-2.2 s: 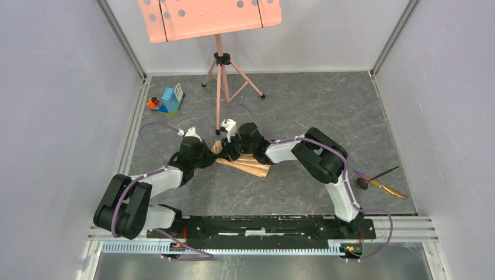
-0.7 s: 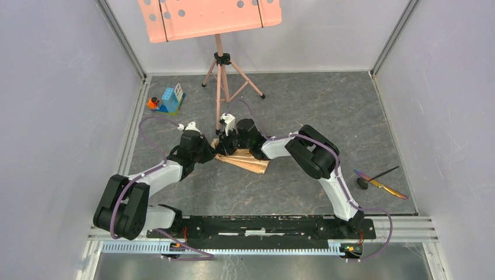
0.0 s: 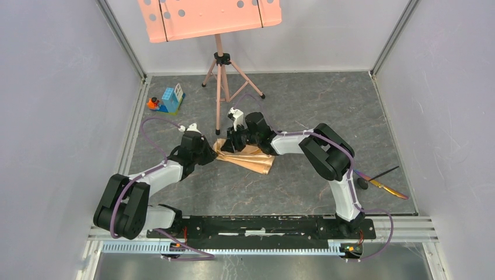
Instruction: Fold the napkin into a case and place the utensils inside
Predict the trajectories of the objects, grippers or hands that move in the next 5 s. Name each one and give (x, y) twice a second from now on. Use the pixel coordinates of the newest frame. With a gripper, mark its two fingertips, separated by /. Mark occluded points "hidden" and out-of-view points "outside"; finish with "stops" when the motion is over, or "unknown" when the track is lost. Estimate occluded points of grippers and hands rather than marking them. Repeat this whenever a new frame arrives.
peach napkin: (247, 158) (247, 158) (247, 158) (248, 158) (247, 162) (245, 167) (245, 168) (248, 165) stops
robot's left gripper: (217, 154)/(217, 154) (220, 150)/(220, 150) (213, 150)/(221, 146) (213, 157)/(220, 153) (218, 155)/(223, 152) (217, 153)/(222, 150) (218, 157)/(221, 155) (222, 157)/(225, 155) (220, 153)/(223, 152) (224, 153)/(225, 152) (223, 146)/(225, 145)
robot's right gripper: (222, 149)/(224, 147) (217, 152)/(217, 152) (221, 152)/(221, 152) (226, 145)/(226, 145) (222, 157)/(222, 157) (228, 152)/(229, 152) (231, 150)/(231, 150) (223, 150)/(223, 150) (230, 148)/(231, 147) (235, 154)/(235, 154) (234, 152)/(234, 152)

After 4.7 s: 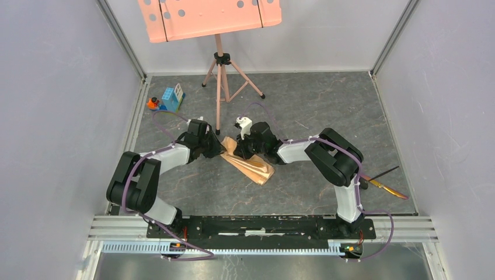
peach napkin: (248, 162) (248, 162) (247, 162) (246, 162) (245, 162) (245, 161) (246, 161) (245, 160) (243, 161) (239, 164) (236, 166)
robot's left gripper: (224, 151)/(226, 150) (225, 146)/(225, 146) (229, 146)/(229, 146) (229, 145)/(229, 145) (228, 145)/(228, 145) (228, 145)/(228, 145) (227, 147)/(227, 147) (227, 147)/(227, 147) (227, 147)/(227, 147) (226, 146)/(226, 146) (215, 145)/(220, 142)
robot's right gripper: (234, 153)/(234, 153) (234, 152)/(234, 152) (234, 154)/(235, 152) (244, 162)/(249, 154) (243, 174)/(250, 164) (246, 176)/(252, 167) (252, 172)/(252, 172) (239, 177)/(248, 161) (238, 171)/(246, 158) (243, 163)/(244, 162) (240, 168)/(240, 168)

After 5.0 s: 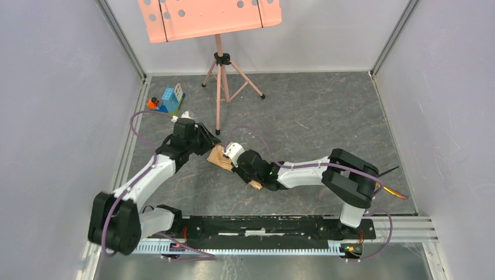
peach napkin: (236, 166) (235, 179) (243, 180) (247, 177) (251, 175) (254, 171) (254, 169) (255, 159) (257, 142) (261, 137) (263, 136)
robot's left gripper: (214, 144)/(219, 141) (198, 150)/(204, 147) (199, 151)/(205, 148) (224, 153)/(230, 150) (239, 150)/(242, 148) (237, 151)/(238, 151) (230, 141)/(237, 138) (225, 146)/(234, 144) (227, 151)/(236, 148) (242, 158)/(249, 156) (249, 155)/(257, 153)
robot's right gripper: (240, 169)/(240, 169) (235, 179)/(235, 179) (243, 179)/(243, 179) (259, 169)/(262, 171) (256, 173)/(258, 171) (273, 186)/(274, 185) (254, 197)/(259, 191) (272, 169)/(282, 166) (271, 118)/(281, 117) (270, 127)/(278, 127) (271, 117)/(280, 116)

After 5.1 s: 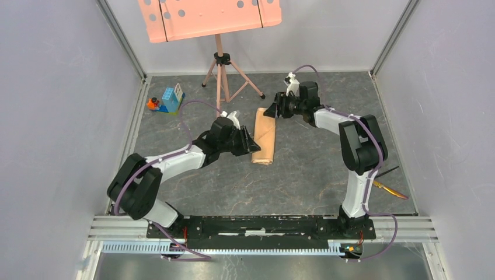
robot's left gripper: (256, 150)/(260, 149) (261, 157)/(263, 156) (259, 144)/(267, 142) (244, 147)/(250, 152) (246, 164)/(253, 170) (248, 175)/(255, 182) (247, 175)/(255, 182) (246, 174)/(253, 181) (243, 168)/(251, 174) (241, 163)/(249, 168) (233, 161)/(242, 165)
robot's right gripper: (264, 114)/(272, 113) (251, 114)/(255, 115) (271, 90)/(284, 84) (359, 139)/(368, 125) (385, 159)/(386, 139) (387, 167)/(386, 148) (383, 184)/(384, 165) (380, 178)/(379, 164) (376, 168)/(376, 168) (359, 152)/(359, 152) (332, 119)/(332, 119)

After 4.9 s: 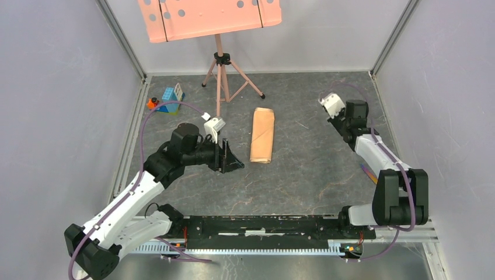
peach napkin: (262, 135) (262, 135) (262, 137) (263, 138) (263, 140) (264, 141) (264, 142) (265, 143) (267, 143) stops
black spoon: hidden (277, 111) (272, 112) (268, 114) (263, 116) (262, 121) (261, 127) (261, 130) (264, 132) (266, 133) (267, 134)
robot's left gripper: (235, 161)/(244, 165) (236, 173)/(245, 172) (251, 173)/(256, 171) (254, 175)/(257, 173) (257, 171)/(259, 170) (258, 169)/(260, 168) (259, 168)/(260, 168) (258, 167)/(260, 166) (258, 167)/(259, 166) (257, 167)/(259, 166) (253, 170)/(254, 169)
robot's right gripper: (341, 123)/(341, 123) (279, 107)/(279, 107) (268, 102)/(268, 102) (263, 113)/(263, 113) (262, 121)/(262, 121) (261, 128)/(261, 128) (259, 136)/(259, 136) (261, 141)/(261, 141) (263, 143)/(263, 143) (265, 144)/(266, 144) (262, 133)/(272, 135)

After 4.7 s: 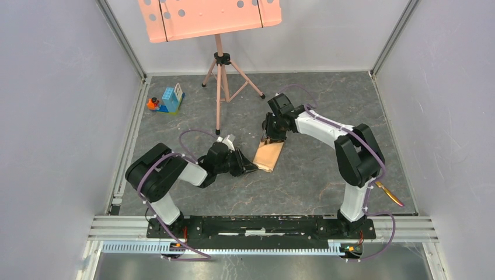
robot's left gripper: (255, 168)/(257, 167) (252, 170)/(254, 169) (250, 170)/(253, 169) (253, 170)/(256, 169) (260, 175)/(262, 174) (262, 174)/(263, 174) (262, 174)/(264, 174) (261, 174)/(263, 173) (251, 168)/(258, 169) (247, 174)/(254, 178) (246, 180)/(254, 183)
robot's right gripper: (263, 140)/(270, 141) (261, 129)/(270, 131) (266, 132)/(269, 133) (267, 134)/(267, 134) (267, 136)/(267, 136) (269, 136)/(269, 136) (268, 137)/(268, 137) (266, 134)/(271, 136) (311, 118)/(330, 109) (374, 180)/(388, 166) (378, 192)/(391, 177)

